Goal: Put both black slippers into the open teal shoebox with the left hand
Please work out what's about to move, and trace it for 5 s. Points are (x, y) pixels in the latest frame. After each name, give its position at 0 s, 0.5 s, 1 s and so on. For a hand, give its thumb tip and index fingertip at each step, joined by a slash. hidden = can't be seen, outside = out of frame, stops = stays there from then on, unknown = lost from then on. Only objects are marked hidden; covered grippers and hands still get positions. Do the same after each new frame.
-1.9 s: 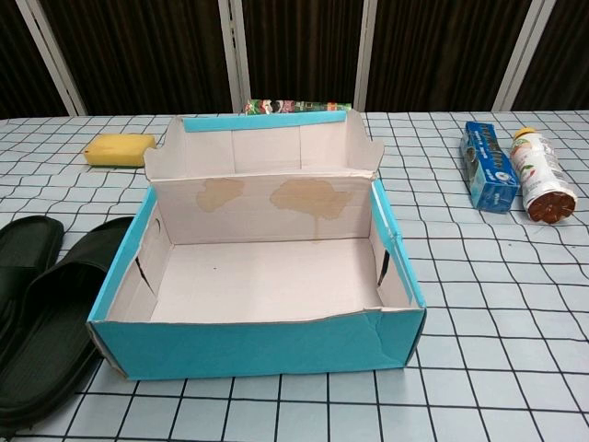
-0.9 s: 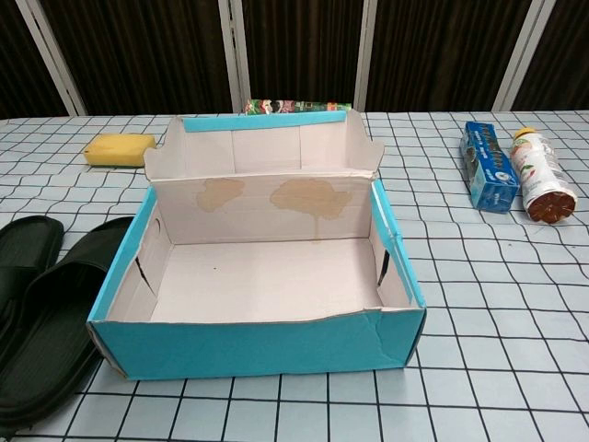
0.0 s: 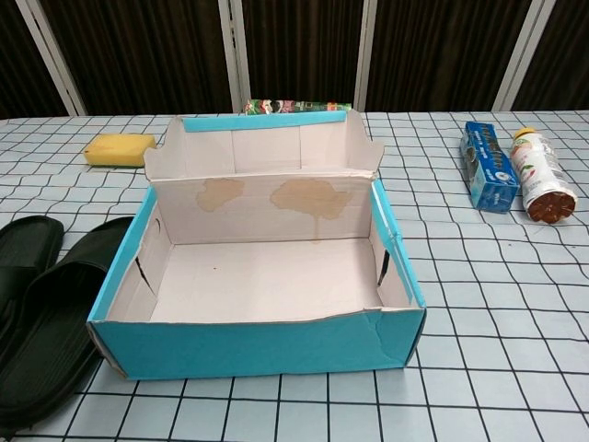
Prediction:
black slipper: (13, 287) (8, 284) (7, 281) (3, 280) hidden (41, 41) (189, 116) (226, 163) (239, 196) (257, 216) (259, 230)
left robot hand: outside outside outside outside outside outside (152, 138)/(224, 141) (182, 177)/(246, 187) (198, 213)/(253, 225) (215, 231)/(269, 243) (219, 249)/(272, 265)

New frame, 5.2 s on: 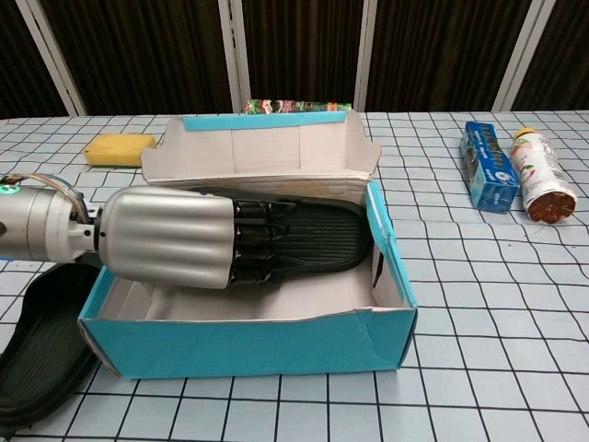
black slipper: (63, 320) (63, 320) (63, 320) (63, 320) (63, 320) (63, 320) (63, 319) (62, 318) (50, 314) (32, 261) (25, 110)
left robot hand: (219, 256)/(271, 274) (219, 250)/(283, 265) (201, 243)/(288, 250) (141, 192)/(255, 169) (54, 177)/(122, 116) (12, 230)/(44, 160) (46, 271)/(97, 203) (75, 285)/(117, 227) (63, 279)/(98, 225) (50, 258)/(80, 208) outside

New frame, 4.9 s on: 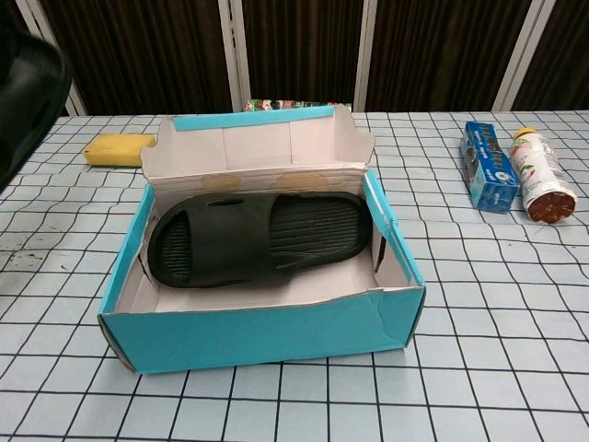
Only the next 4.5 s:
black slipper: (259, 239) (259, 239) (259, 239) (259, 239) (256, 240) (252, 240) stops
black slipper: (5, 124) (106, 51) (260, 147) (274, 219) (260, 262) (250, 285) (239, 280) (245, 273) stops
teal shoebox: (259, 245) (259, 245) (259, 245) (259, 245) (255, 249) (248, 250) (240, 250) stops
left robot hand: outside (115, 20)/(198, 0) (255, 158)/(364, 94) (274, 229)/(375, 182) (257, 280)/(356, 250) (259, 311)/(346, 288) (255, 308)/(339, 285) (247, 291)/(375, 259) (135, 184)/(267, 97) outside

